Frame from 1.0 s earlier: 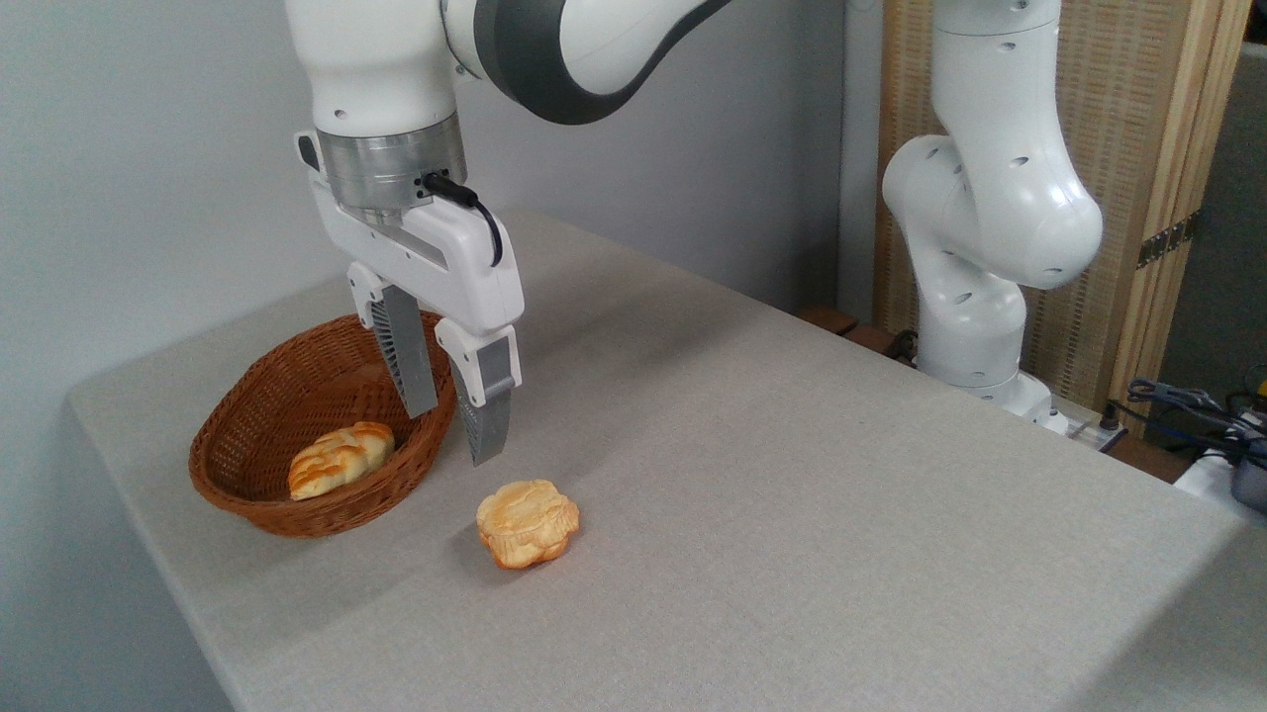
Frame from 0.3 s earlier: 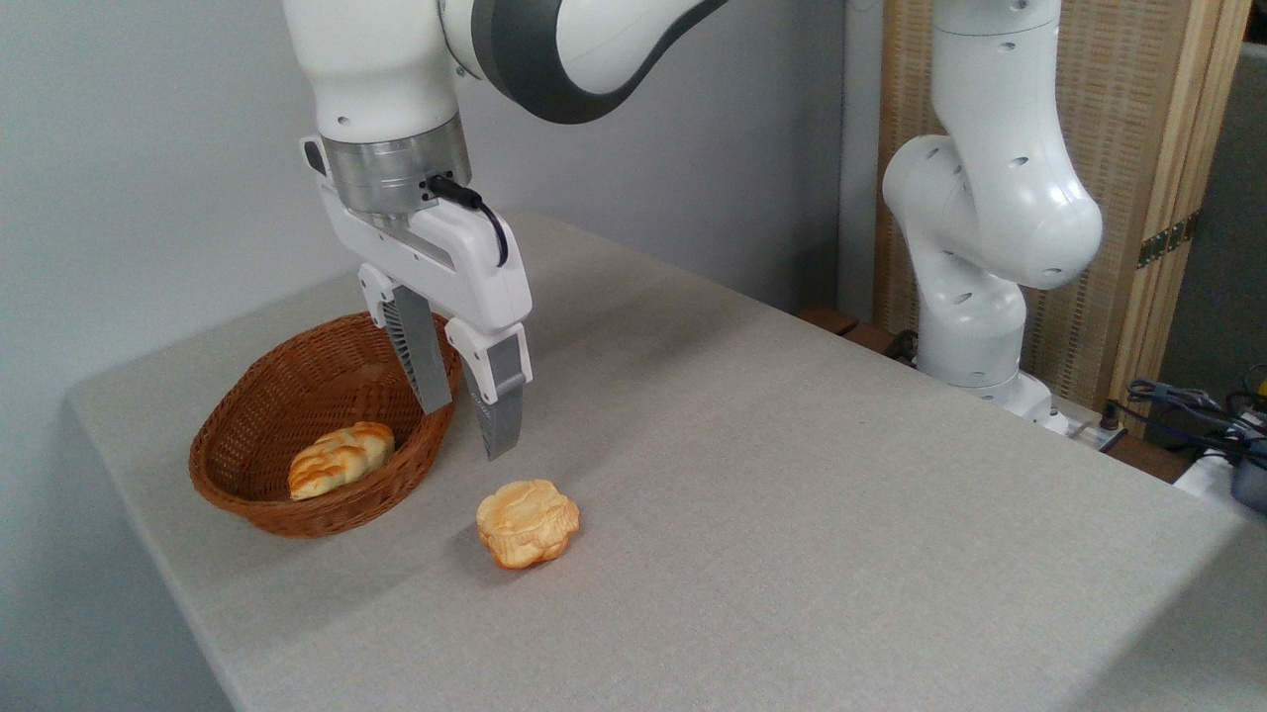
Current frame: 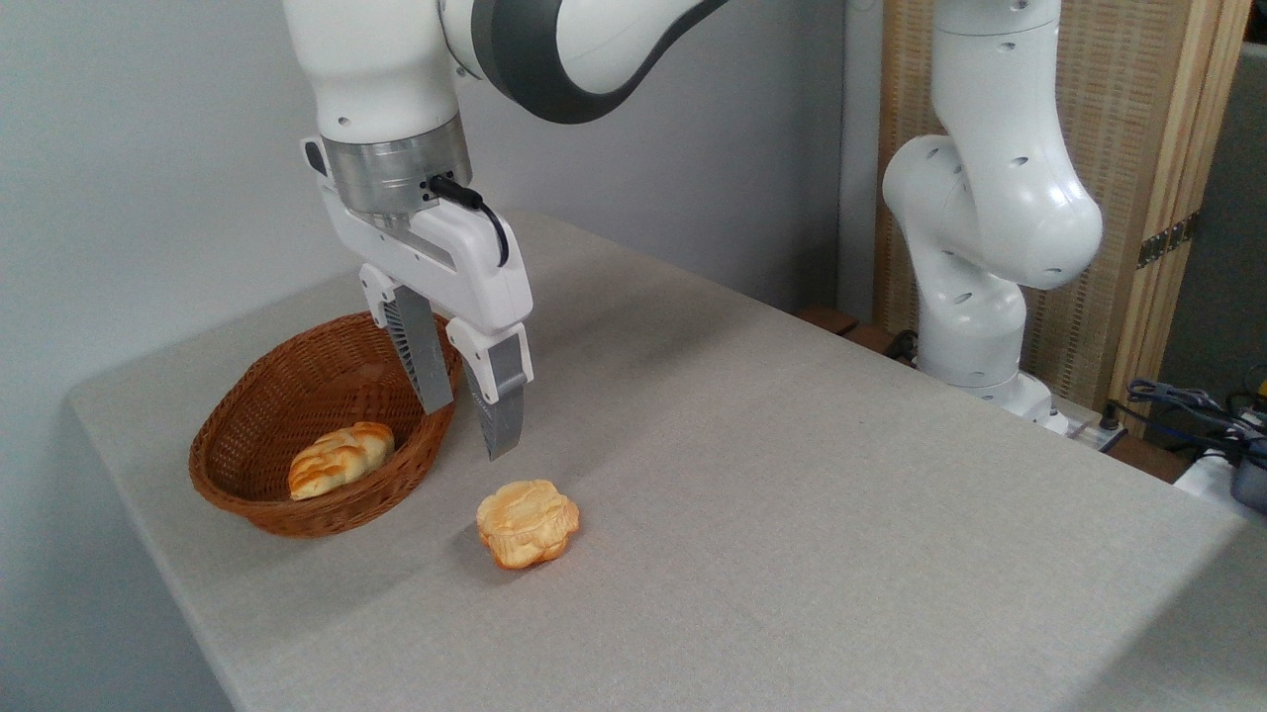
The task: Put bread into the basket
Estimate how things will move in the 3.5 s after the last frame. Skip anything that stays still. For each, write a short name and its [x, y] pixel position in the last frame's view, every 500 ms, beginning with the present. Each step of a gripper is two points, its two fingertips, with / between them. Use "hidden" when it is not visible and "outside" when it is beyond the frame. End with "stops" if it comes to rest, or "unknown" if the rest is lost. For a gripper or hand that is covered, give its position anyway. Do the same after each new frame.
round golden bread roll: [527, 522] [527, 522] [527, 522] [527, 522] [525, 525] [523, 526] [442, 448] [381, 386]
robot gripper: [440, 407]/[503, 453] [440, 413]/[501, 457] [463, 453]/[519, 504] [501, 476]/[548, 521] [504, 489]/[548, 534] [506, 495]/[538, 528] [429, 419]/[459, 444] [370, 360]/[399, 383]

